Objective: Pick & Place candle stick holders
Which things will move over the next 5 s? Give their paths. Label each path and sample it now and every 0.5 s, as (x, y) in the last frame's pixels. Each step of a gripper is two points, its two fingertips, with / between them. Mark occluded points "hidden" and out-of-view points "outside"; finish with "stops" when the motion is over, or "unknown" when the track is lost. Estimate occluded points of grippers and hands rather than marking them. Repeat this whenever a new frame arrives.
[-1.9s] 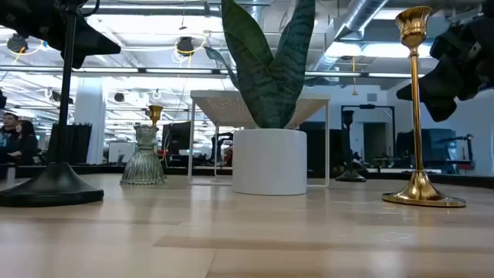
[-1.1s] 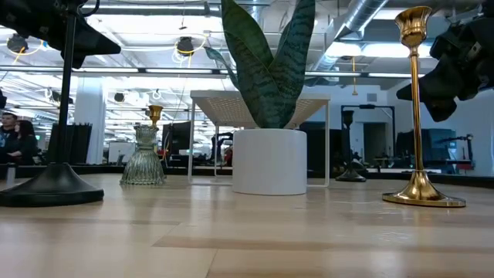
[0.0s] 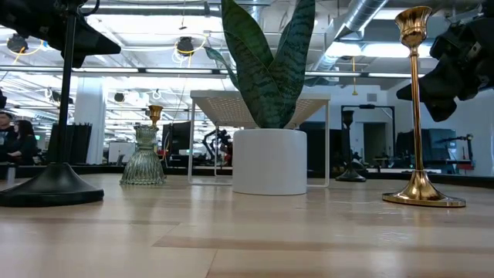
left gripper: (120, 49)/(117, 52) (121, 47)/(118, 49) (122, 46)/(119, 48) (123, 44)/(119, 46) (126, 32)/(123, 34) (127, 24)/(124, 26) (134, 20)/(131, 23) (147, 31)/(139, 34) (142, 67)/(128, 68) (134, 104)/(121, 103) (142, 126)/(130, 128)

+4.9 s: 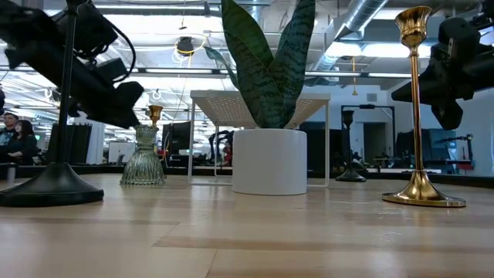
short gold candlestick holder: (154, 143) (154, 143) (154, 143) (154, 141) (159, 117) (164, 89) hidden hidden hidden hidden hidden
left gripper: (140, 125)/(129, 127) (156, 133)/(135, 135) (165, 139)/(142, 140) (162, 139)/(150, 139) (166, 114)/(156, 114) (171, 86)/(162, 85) (208, 75)/(200, 74) (250, 67)/(243, 67) (255, 74)/(249, 74) (257, 80)/(250, 80) (259, 82)/(250, 82)

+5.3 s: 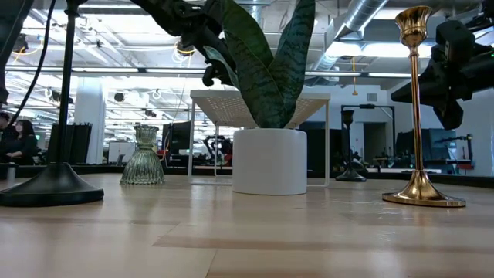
left gripper: (260, 82)/(249, 82) (262, 82)/(238, 85) (241, 56)/(225, 60) (205, 30)/(200, 35) (178, 32)/(175, 35) stops
right gripper: (391, 96)/(394, 99) (391, 96)/(394, 99) (391, 97)/(394, 100) (391, 97)/(394, 100) (390, 96)/(393, 99) (389, 94)/(392, 97) (381, 91)/(384, 94) (363, 102)/(368, 105) (353, 118)/(363, 119) (343, 124)/(362, 123) (339, 132)/(357, 133)

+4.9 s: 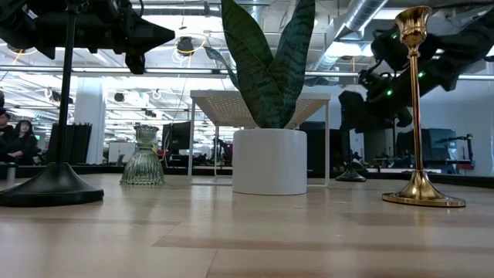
short black candlestick holder: (350, 147) (350, 147) (348, 147) (344, 123) (338, 82) (320, 52) (298, 43) hidden (245, 58) stops
right gripper: (340, 130)/(357, 132) (339, 138)/(354, 139) (340, 136)/(351, 137) (338, 109)/(346, 110) (332, 68)/(340, 69) (314, 38)/(322, 39) (278, 27)/(285, 28) (250, 31)/(258, 32) (244, 45)/(252, 46) (244, 49)/(252, 50) (245, 52)/(253, 52)

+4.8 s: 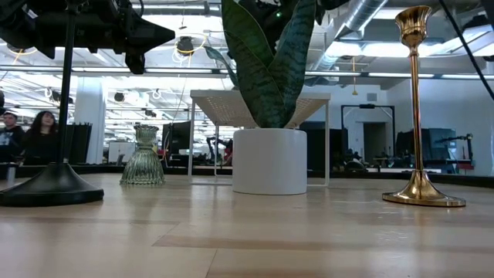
right gripper: (245, 51)/(252, 52) (245, 53)/(253, 53) (246, 54)/(254, 55) (246, 53)/(253, 54) (245, 53)/(253, 53) (245, 53)/(253, 54) (245, 55)/(262, 57) (261, 51)/(281, 55) (288, 31)/(305, 35) outside outside

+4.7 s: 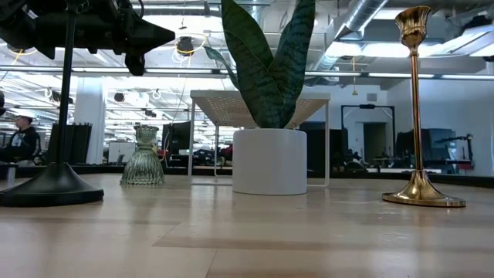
right gripper: outside outside (429, 5)/(449, 9) (450, 2)/(473, 11) (460, 25)/(488, 36) (450, 54)/(462, 98) (451, 64)/(458, 102) (454, 69)/(462, 91) (458, 74)/(465, 80) (429, 79)/(426, 103) (401, 88)/(402, 104)

